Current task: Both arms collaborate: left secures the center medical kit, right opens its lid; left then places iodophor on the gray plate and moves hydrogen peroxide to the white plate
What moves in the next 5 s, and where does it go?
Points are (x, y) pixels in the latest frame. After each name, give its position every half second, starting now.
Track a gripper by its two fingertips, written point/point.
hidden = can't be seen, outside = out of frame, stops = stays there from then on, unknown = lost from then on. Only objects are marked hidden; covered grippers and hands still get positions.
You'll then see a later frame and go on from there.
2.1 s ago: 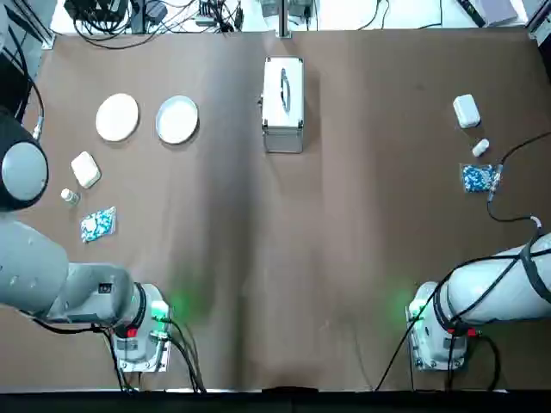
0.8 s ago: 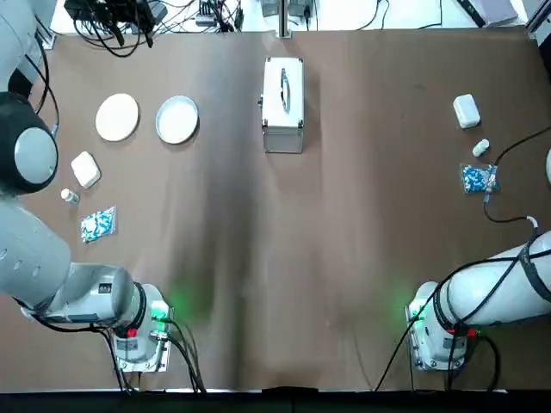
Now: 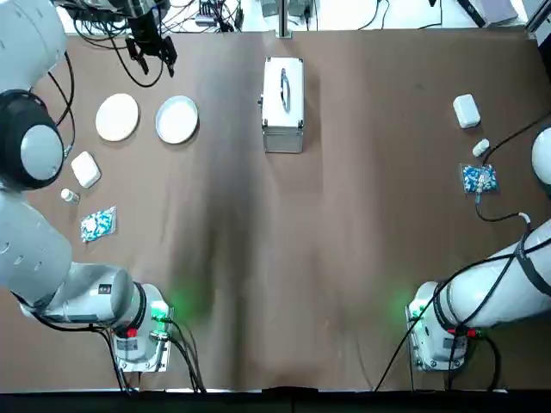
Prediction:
left gripper: (146, 73)/(172, 75) (164, 92)/(191, 89) (194, 99)/(215, 85) (217, 106)/(230, 87) (237, 113)/(242, 91) (251, 120)/(253, 98) (260, 122)/(261, 102) (261, 118)/(262, 105) (261, 113)/(262, 108) stops
right gripper: outside (393, 24)/(420, 22) (366, 29)/(392, 30) (339, 37)/(364, 40) (313, 46)/(337, 51) (291, 57)/(315, 65) (284, 62)/(306, 72) (279, 68)/(300, 77) (279, 69)/(300, 78) (277, 71)/(298, 79) (275, 76)/(295, 83)

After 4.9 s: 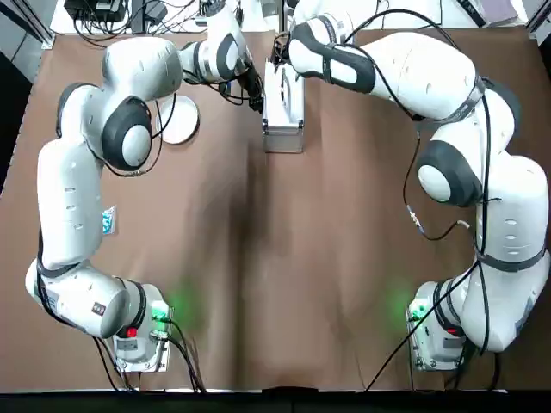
silver medical kit lid with handle: (283, 94) (283, 94) (283, 94) (283, 94) (285, 93) (286, 90) (289, 86) (298, 81) (307, 79) (313, 79) (317, 79)
right gripper: (275, 74)/(296, 82) (276, 83)/(292, 87) (282, 89)/(287, 89) (283, 88)/(288, 88) (286, 85)/(290, 86) (288, 83)/(292, 84) (293, 79)/(298, 80) (305, 75)/(310, 76) (316, 76)/(320, 77) (321, 78)/(326, 78) (327, 79)/(330, 81)

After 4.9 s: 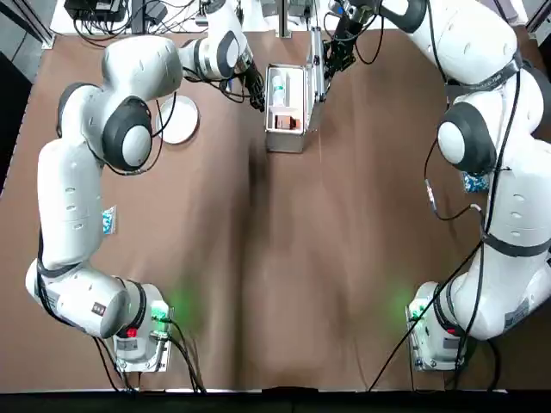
left gripper: (262, 112)/(263, 108) (263, 111)/(263, 107) (262, 111)/(263, 107) (260, 110)/(261, 105) (259, 108)/(261, 100) (270, 110)/(271, 99) (281, 112)/(282, 97) (286, 119)/(287, 104) (291, 127)/(291, 111) (292, 129)/(292, 113) (293, 131)/(293, 116)
right gripper: (326, 79)/(330, 81) (329, 82)/(332, 83) (335, 94)/(347, 98) (350, 84)/(363, 90) (373, 62)/(387, 68) outside outside outside outside outside outside

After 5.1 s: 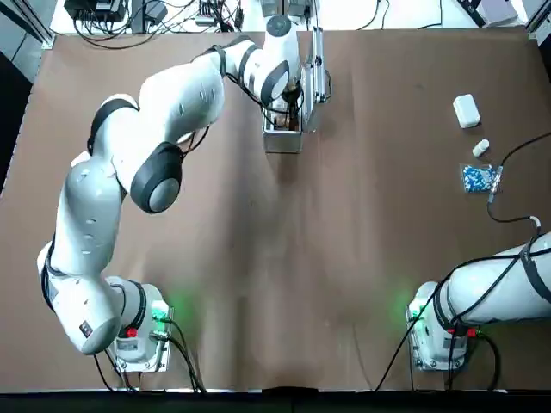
brown iodophor bottle with orange cap: (285, 125) (285, 125) (285, 125) (285, 125) (285, 125) (285, 125) (285, 125) (285, 125) (286, 124) (282, 110) (261, 81)
left gripper: (293, 131)/(293, 116) (293, 132)/(293, 119) (292, 132)/(292, 116) (292, 135)/(292, 118) (292, 138)/(292, 121) (292, 140)/(292, 122) (291, 133)/(291, 117) (293, 133)/(293, 120) (292, 131)/(292, 120) (288, 115)/(288, 104) (269, 86)/(267, 74)

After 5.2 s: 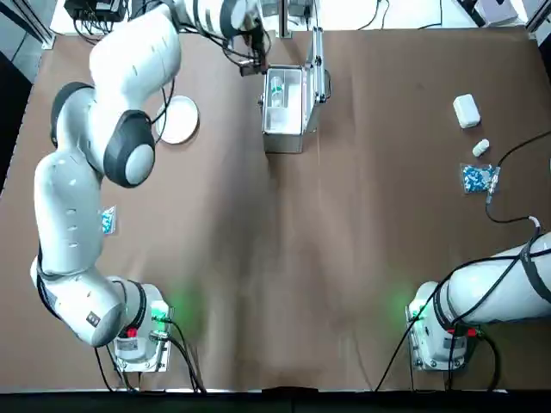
brown iodophor bottle with orange cap: (253, 69) (210, 47) (173, 35) (158, 40) (158, 49) (160, 62) (162, 76) (165, 90) (169, 103) (172, 112) (173, 114)
left gripper: (261, 74)/(258, 62) (218, 52)/(214, 41) (179, 41)/(174, 29) (163, 47)/(158, 34) (161, 54)/(158, 41) (159, 66)/(161, 54) (158, 79)/(164, 67) (159, 92)/(167, 80) (161, 105)/(170, 93) (163, 114)/(172, 100) (164, 113)/(172, 94)

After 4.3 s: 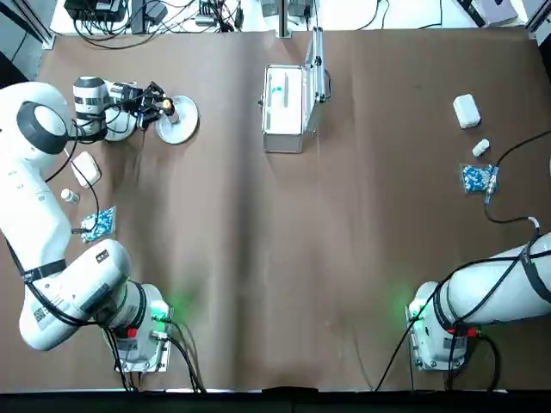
left gripper: (163, 114)/(171, 102) (164, 113)/(172, 96) (165, 112)/(173, 90) (165, 98)/(176, 73) (172, 74)/(189, 49) (195, 68)/(215, 47) (219, 75)/(243, 58) (238, 81)/(263, 70) (249, 87)/(271, 79) (260, 93)/(278, 89) (266, 97)/(282, 95)

